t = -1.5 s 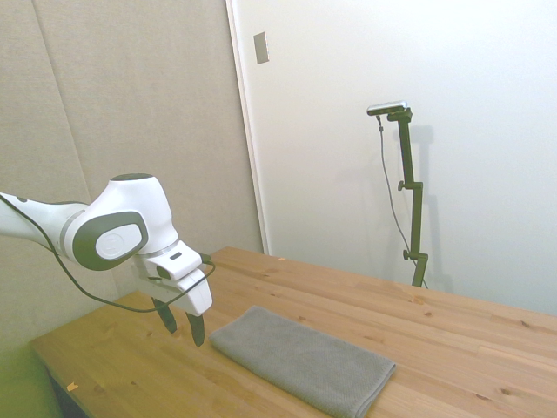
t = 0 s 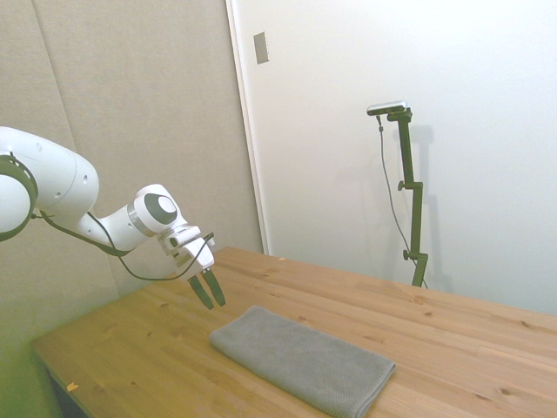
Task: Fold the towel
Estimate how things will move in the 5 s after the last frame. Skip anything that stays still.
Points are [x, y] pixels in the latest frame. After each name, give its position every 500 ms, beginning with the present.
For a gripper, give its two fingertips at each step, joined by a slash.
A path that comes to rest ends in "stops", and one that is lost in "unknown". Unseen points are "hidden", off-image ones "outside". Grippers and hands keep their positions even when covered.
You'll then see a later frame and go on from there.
gray towel: [303, 360] [303, 360] [303, 360] [303, 360] [303, 360] [303, 360] [300, 358] [290, 349] [285, 339] [280, 329] [287, 332]
gripper: [224, 302]/[214, 305] [234, 313]/[224, 319] [244, 319]/[234, 325] [251, 323]/[240, 328] [251, 324]/[240, 329] [247, 329]/[242, 331] [246, 330]/[243, 331] [240, 310]/[239, 310] [238, 286]/[238, 286] [251, 284]/[251, 284] [268, 288]/[268, 288]

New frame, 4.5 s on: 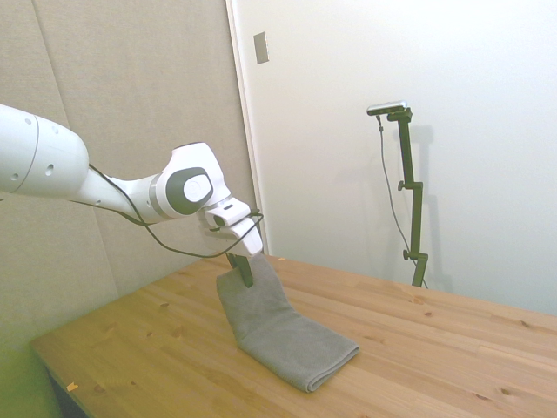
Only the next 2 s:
gray towel: [280, 329] [287, 332] [293, 336] [299, 343] [302, 349]
gripper: [251, 284]/[251, 284] [268, 288]/[268, 288] [279, 294]/[279, 294] [297, 321]/[297, 321] [307, 319]/[299, 313]

